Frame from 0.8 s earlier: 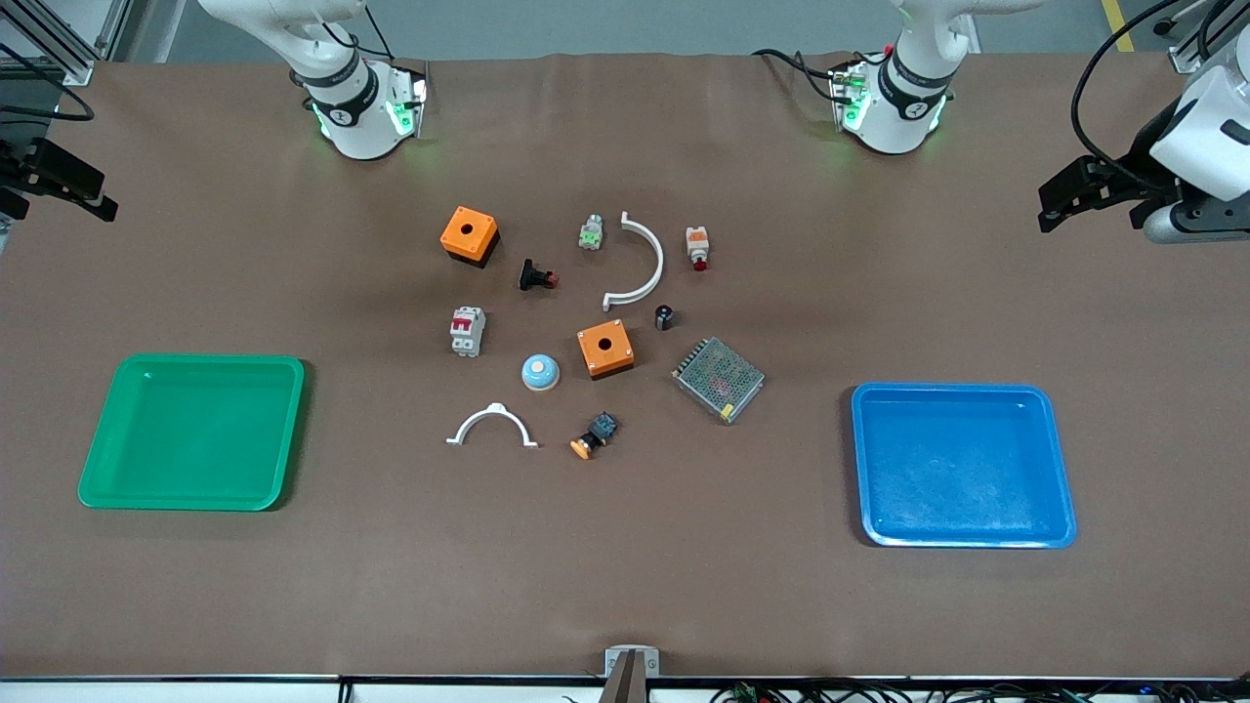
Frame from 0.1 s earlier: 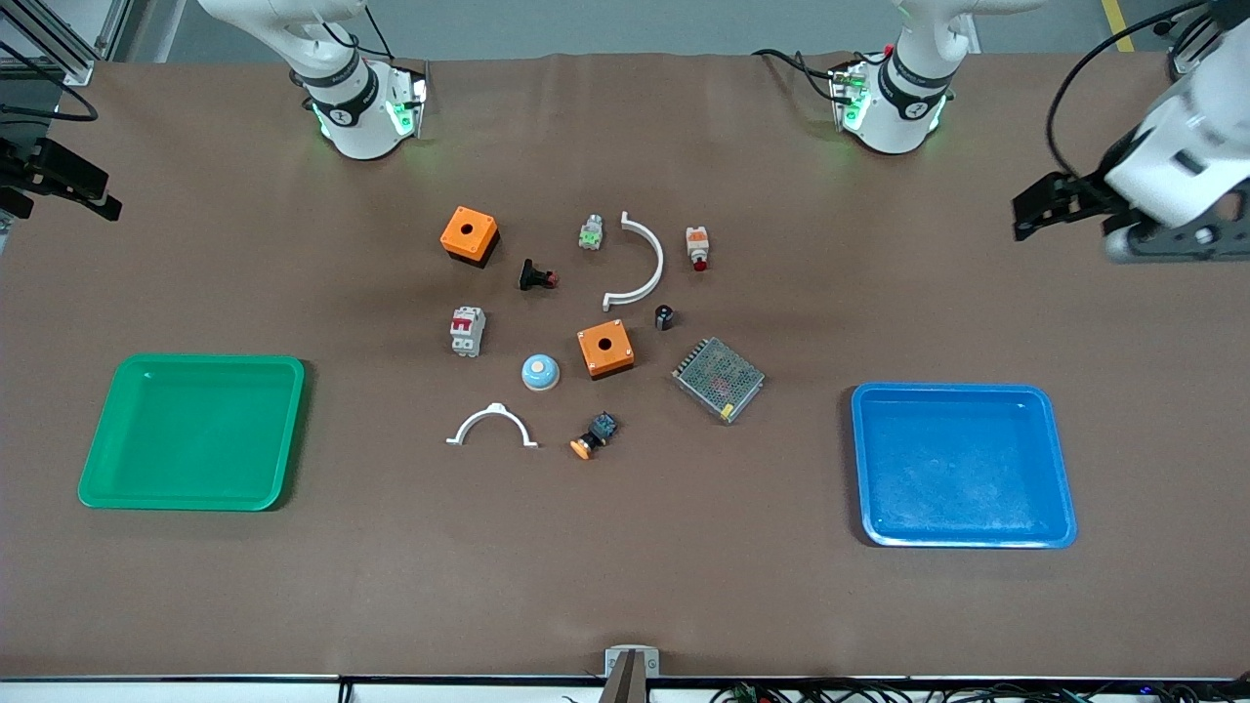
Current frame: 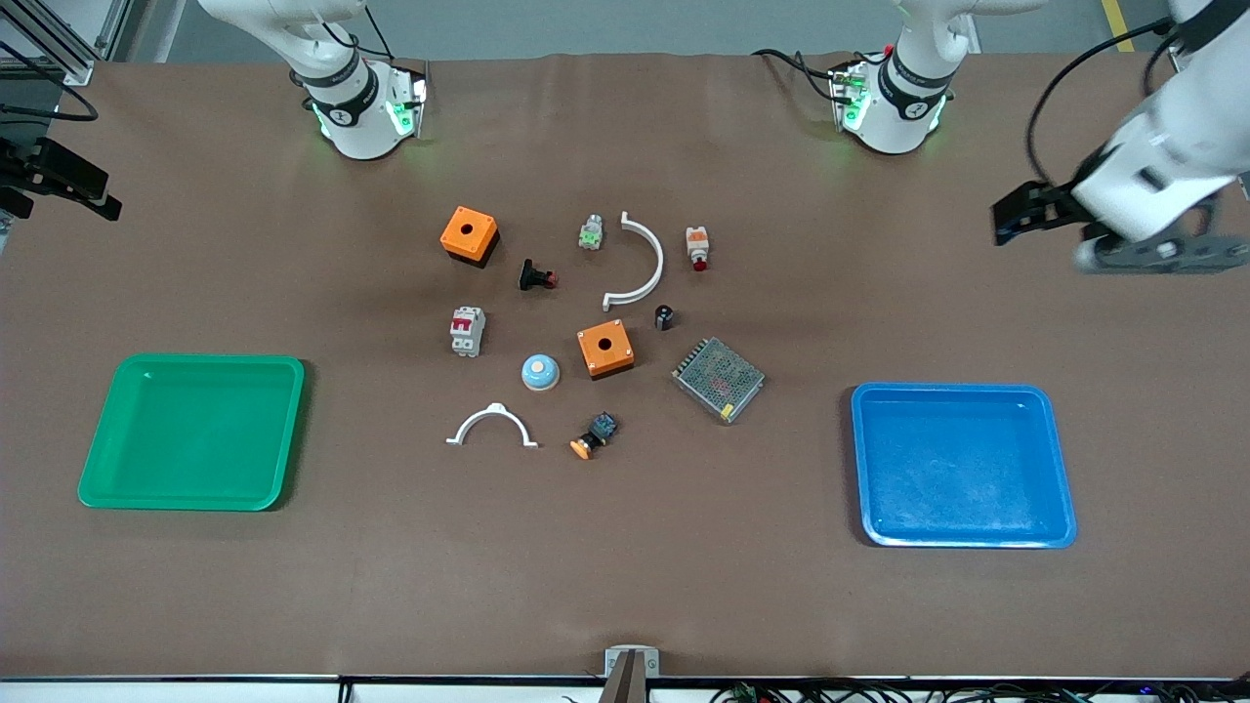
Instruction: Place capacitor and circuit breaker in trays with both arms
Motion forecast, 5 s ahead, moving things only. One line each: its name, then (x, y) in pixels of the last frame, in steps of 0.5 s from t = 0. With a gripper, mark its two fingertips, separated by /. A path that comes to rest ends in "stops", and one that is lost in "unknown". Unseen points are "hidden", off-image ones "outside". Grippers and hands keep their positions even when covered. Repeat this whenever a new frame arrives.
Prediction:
white and red circuit breaker: (467, 332) (467, 332) (467, 332) (467, 332) (467, 332) (467, 332) (467, 332) (467, 332) (455, 338) (339, 371) (219, 417)
small black capacitor: (664, 316) (664, 316) (664, 316) (664, 316) hidden hidden hidden hidden hidden (817, 395) (926, 424)
robot's left gripper: (998, 240)/(1078, 240) (821, 281)/(888, 278) (706, 298)/(760, 284) (666, 309)/(709, 290) (652, 317)/(690, 298) (649, 320)/(680, 304) (650, 320)/(675, 307) (655, 322)/(670, 313) (700, 357)/(717, 347) (818, 405)/(837, 397) (938, 430)/(958, 424)
robot's right gripper: (33, 211)/(116, 213) (52, 236)/(131, 238) (148, 302)/(216, 305) (368, 303)/(425, 313) (411, 311)/(463, 318) (431, 328)/(481, 333) (436, 332)/(484, 338) (442, 327)/(488, 331) (453, 327)/(474, 330) (339, 367)/(362, 371) (190, 413)/(212, 415)

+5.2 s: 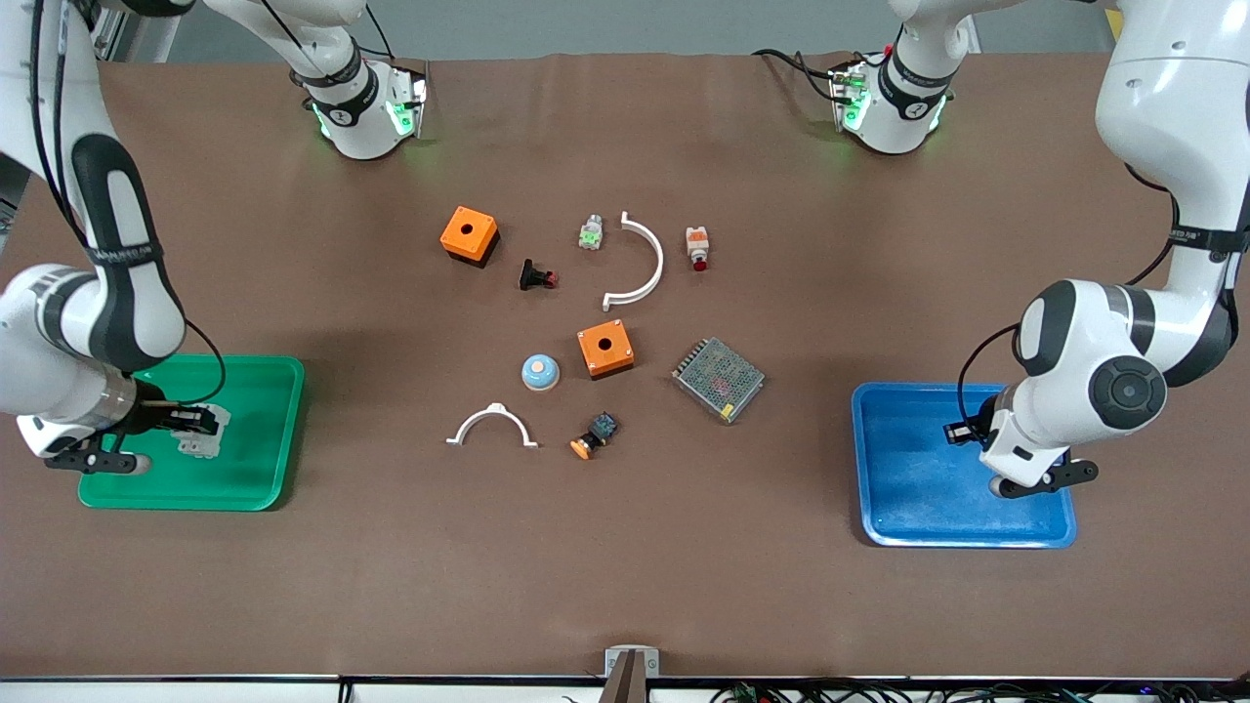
white and red circuit breaker: (201, 432) (219, 447) stops
robot's left gripper: (954, 434)/(974, 429) (962, 446)/(981, 442) (960, 455)/(986, 451) (979, 463)/(1037, 455) (1045, 430)/(1117, 422) (1064, 357)/(1143, 347) (1057, 308)/(1140, 299) (1035, 292)/(1117, 286) (1026, 269)/(1109, 266) (1021, 249)/(1100, 246) (1016, 235)/(1093, 233)
robot's right gripper: (189, 427)/(211, 428) (207, 445)/(228, 446) (193, 444)/(236, 446) (178, 434)/(231, 434) (218, 400)/(277, 403) (145, 322)/(215, 324) (109, 299)/(182, 303) (71, 279)/(149, 285) (51, 275)/(124, 281) (61, 249)/(136, 251) (61, 222)/(136, 223)

